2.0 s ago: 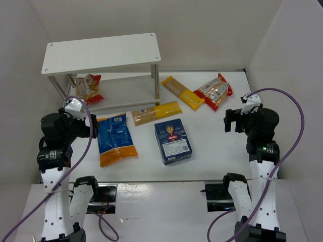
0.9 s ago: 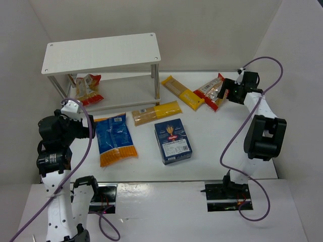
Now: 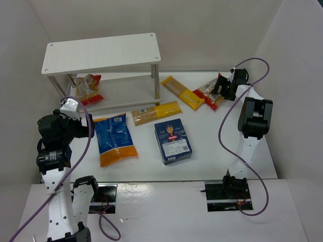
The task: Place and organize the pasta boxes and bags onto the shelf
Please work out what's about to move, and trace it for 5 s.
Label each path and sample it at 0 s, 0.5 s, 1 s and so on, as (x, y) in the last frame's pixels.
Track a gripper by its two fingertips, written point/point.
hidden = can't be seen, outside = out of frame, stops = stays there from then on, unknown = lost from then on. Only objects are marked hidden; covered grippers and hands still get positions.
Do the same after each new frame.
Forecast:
red and clear pasta bag: (213, 92) (212, 90) (204, 97) (189, 106) (174, 114) (164, 124) (154, 121) (151, 116) (152, 112) (151, 123) (148, 133)
robot's left gripper: (75, 119)/(94, 122) (75, 119)/(95, 122) (76, 119)/(95, 122) (83, 119)/(101, 123) (109, 119)/(120, 127) (125, 121)/(130, 129) (133, 123)/(132, 133) (132, 126)/(132, 133) (130, 125)/(132, 132) (121, 119)/(126, 131) (130, 129)/(130, 145)
robot's right gripper: (211, 93)/(223, 98) (212, 91)/(214, 92) (206, 91)/(208, 91) (179, 99)/(181, 97) (167, 108)/(168, 106) (160, 113)/(161, 111) (148, 114)/(148, 112) (145, 108)/(146, 106) (145, 103)/(146, 101) (144, 118)/(144, 116) (141, 133)/(140, 130)

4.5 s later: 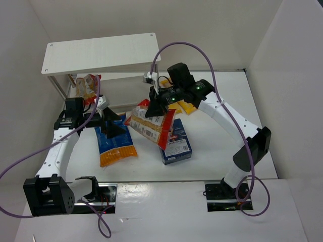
red and clear pasta bag: (151, 123) (149, 133) (146, 143) (146, 143) (144, 142) (138, 136) (128, 140) (124, 134) (118, 129) (113, 128) (106, 127)
robot's left gripper: (122, 119)/(126, 131) (129, 128)/(130, 144) (134, 140)/(131, 157) (136, 142)/(132, 156) (131, 145)/(131, 147) (126, 134)/(126, 137) (125, 131)/(126, 133) (120, 123)/(121, 124) (113, 120)/(114, 121) (105, 121)/(106, 122) (99, 116)/(100, 116)
robot's right gripper: (144, 116)/(145, 114) (141, 132)/(141, 129) (138, 142)/(138, 140) (139, 141)/(138, 139) (137, 144)/(136, 142) (139, 147)/(138, 129) (156, 125)/(161, 107) (175, 118)/(183, 102) (185, 116)/(195, 102) (189, 118)/(201, 104) (194, 117)/(206, 104)

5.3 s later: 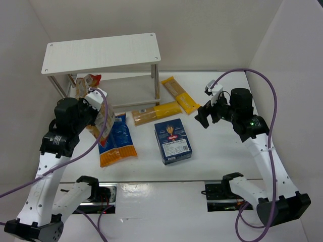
red and clear pasta bag: (99, 119) (106, 118) (121, 105) (119, 98) (117, 94) (115, 91) (114, 88) (113, 85) (108, 85) (109, 86) (110, 88)
robot's left gripper: (96, 106)/(97, 107) (104, 106)/(104, 106) (120, 100)/(120, 100) (119, 96)/(120, 96) (114, 88)/(114, 89) (115, 86)/(116, 86) (112, 82)/(112, 82) (109, 77)/(109, 77) (106, 69)/(109, 74) (109, 72)/(113, 81) (123, 86)/(127, 99)
robot's right gripper: (195, 116)/(208, 104) (196, 117)/(209, 105) (198, 116)/(211, 104) (199, 117)/(212, 106) (201, 116)/(215, 106) (205, 115)/(219, 106) (207, 114)/(221, 106) stops

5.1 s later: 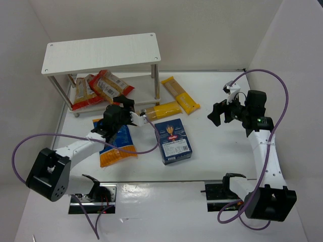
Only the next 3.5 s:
robot's left gripper: (124, 95)/(126, 110) (111, 103)/(121, 120) (85, 115)/(105, 123) (66, 121)/(87, 121) (68, 123)/(90, 124) stops
robot's right gripper: (208, 116)/(221, 107) (209, 118)/(223, 109) (217, 116)/(235, 112) (224, 118)/(242, 116) (229, 117)/(249, 116) stops

